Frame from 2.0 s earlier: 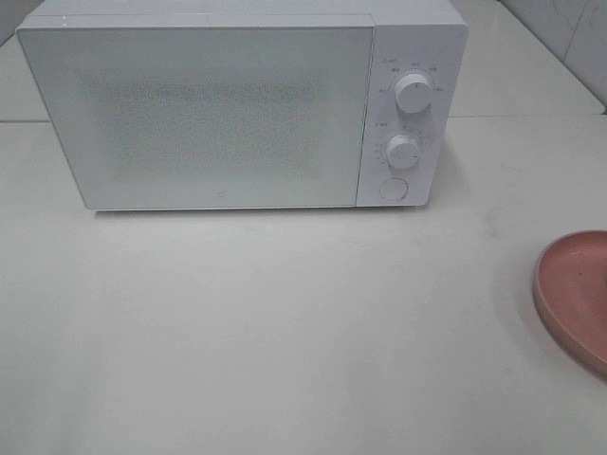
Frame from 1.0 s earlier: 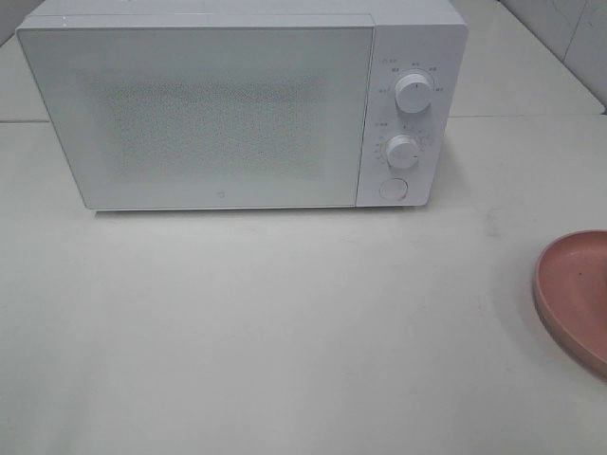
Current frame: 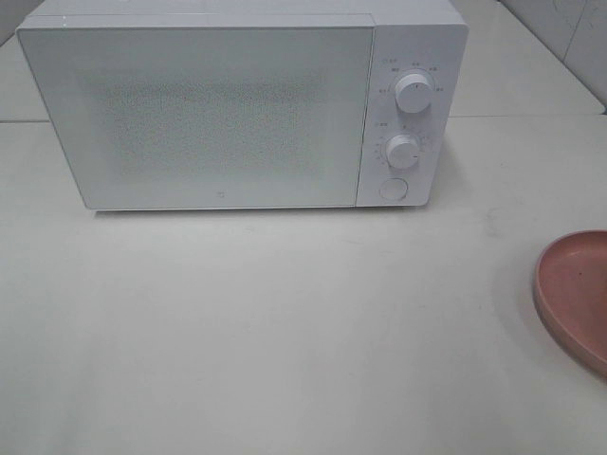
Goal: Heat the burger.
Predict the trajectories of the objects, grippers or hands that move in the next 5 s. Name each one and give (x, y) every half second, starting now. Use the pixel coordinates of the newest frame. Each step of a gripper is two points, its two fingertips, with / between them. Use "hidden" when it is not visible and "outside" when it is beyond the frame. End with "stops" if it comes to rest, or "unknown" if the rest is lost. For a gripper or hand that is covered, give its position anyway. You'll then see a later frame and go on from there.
black robot gripper: outside outside outside outside outside (429, 194)/(435, 194) (429, 194)/(435, 195) (430, 192)/(434, 197) (429, 191)/(430, 198) (419, 191)/(420, 199) (411, 191)/(412, 197)

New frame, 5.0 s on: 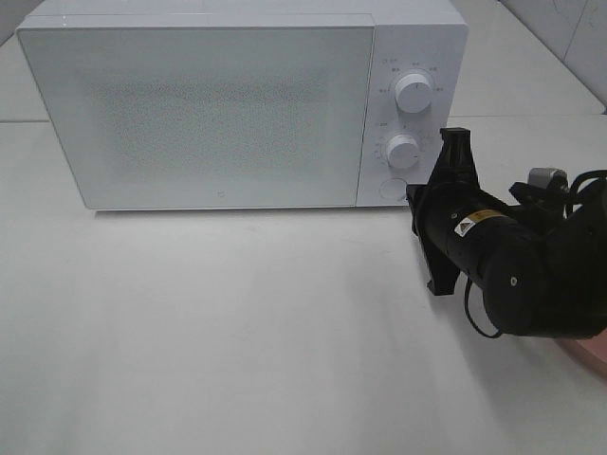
white microwave door: (209, 118) (209, 118) (209, 118) (209, 118) (209, 118) (209, 118) (209, 118) (209, 119) (180, 171) (144, 201) (144, 202)
black robot gripper: (411, 191)/(412, 197) (399, 191)/(400, 198) (394, 190)/(395, 197) (392, 189)/(393, 195) (390, 187)/(391, 194) (391, 187)/(392, 193) (392, 187)/(393, 193) (387, 186)/(388, 192) stops

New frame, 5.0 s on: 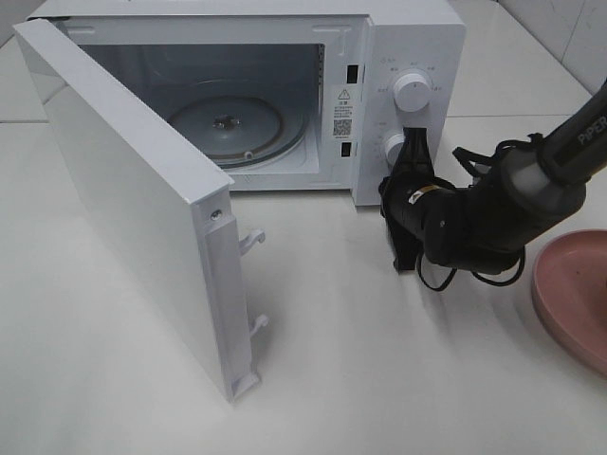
black robot gripper: (386, 185)/(387, 191) (402, 181)/(403, 188) (406, 191)/(409, 196) (428, 217)/(451, 218) (461, 254)/(516, 251) (495, 291)/(581, 283) (504, 314)/(605, 300) (493, 334)/(594, 315) (491, 347)/(577, 328) (533, 334)/(558, 322) (545, 332)/(558, 320)

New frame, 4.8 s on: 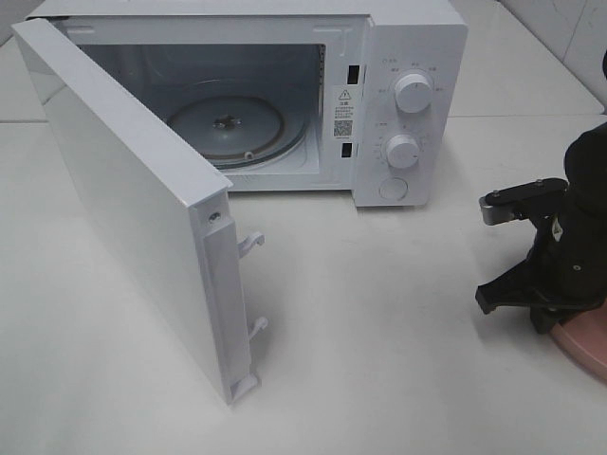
pink plate: (605, 309) (605, 308) (605, 304) (605, 300) hidden (605, 265) (605, 256) (605, 245) (605, 254) (558, 234) (526, 236)
burger: hidden hidden hidden hidden hidden hidden hidden hidden (605, 215) (562, 196) (527, 193)
black robot gripper: (542, 332)/(555, 320) (550, 332)/(563, 320) (558, 331)/(569, 318) (573, 326)/(583, 313) (591, 318)/(600, 305) (595, 312)/(603, 299) (601, 308)/(605, 294) (605, 303)/(605, 289) (605, 313)/(605, 298) (572, 291)/(575, 276) (554, 291)/(557, 276)

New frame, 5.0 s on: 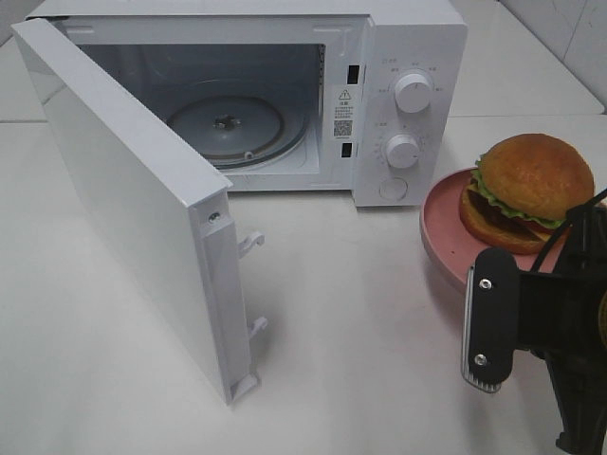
pink plate: (526, 236) (484, 236) (452, 236) (435, 235) (419, 233) (402, 233) (381, 224) (359, 207) (339, 196) (316, 187) (292, 177)
burger: (527, 193) (476, 187) (437, 184) (417, 185) (397, 187) (378, 186) (358, 179) (336, 164) (314, 154) (292, 147) (269, 138)
black robot gripper: (554, 291)/(557, 276) (524, 290)/(528, 275) (503, 287)/(506, 272) (493, 281)/(496, 267) (483, 276)/(487, 262) (472, 272)/(476, 257) (454, 260)/(458, 245) (431, 240)/(435, 225) (409, 229)/(413, 215) (380, 220)/(384, 206) (347, 207)/(351, 193)

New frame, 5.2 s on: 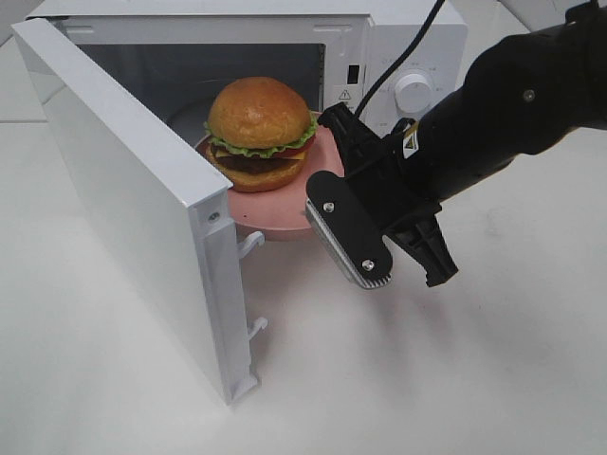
pink plate: (282, 172) (254, 156) (239, 144) (228, 132) (218, 121) (209, 109) (199, 102) (204, 114) stops
burger: (260, 135) (233, 119) (221, 108) (213, 97) (207, 86) (200, 75) (191, 70) (196, 80) (198, 82) stops
black robot gripper: (333, 200)/(337, 187) (300, 184)/(303, 172) (277, 170)/(281, 158) (259, 155)/(262, 144) (244, 142)/(246, 131) (229, 129)/(232, 119) (218, 122)/(221, 113) (219, 133)/(222, 124) (220, 138)/(223, 125) (221, 141)/(223, 123) (225, 155)/(225, 111)

